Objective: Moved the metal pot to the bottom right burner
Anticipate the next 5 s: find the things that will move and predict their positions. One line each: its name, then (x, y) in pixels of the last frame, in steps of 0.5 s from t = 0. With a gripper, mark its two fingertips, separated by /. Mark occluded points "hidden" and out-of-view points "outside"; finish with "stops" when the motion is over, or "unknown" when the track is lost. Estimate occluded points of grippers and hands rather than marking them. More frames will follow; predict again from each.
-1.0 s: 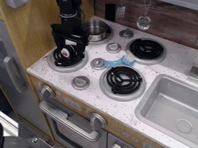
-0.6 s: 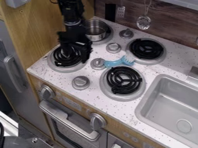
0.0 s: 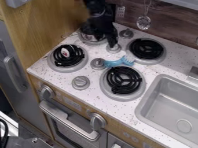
metal pot: (93, 31) (93, 31) (93, 31) (93, 31) (93, 31) (93, 32) (97, 30) (106, 49) (115, 68) (117, 76) (118, 79)
black robot gripper: (97, 40)/(112, 47) (101, 34)/(114, 41) (98, 31)/(111, 37) (100, 33)/(110, 40) (102, 36)/(107, 41) (103, 37)/(106, 41) (109, 32)/(112, 35) (119, 54)/(122, 57) (129, 77)/(132, 79) (131, 83)/(137, 88) (131, 83)/(142, 92)

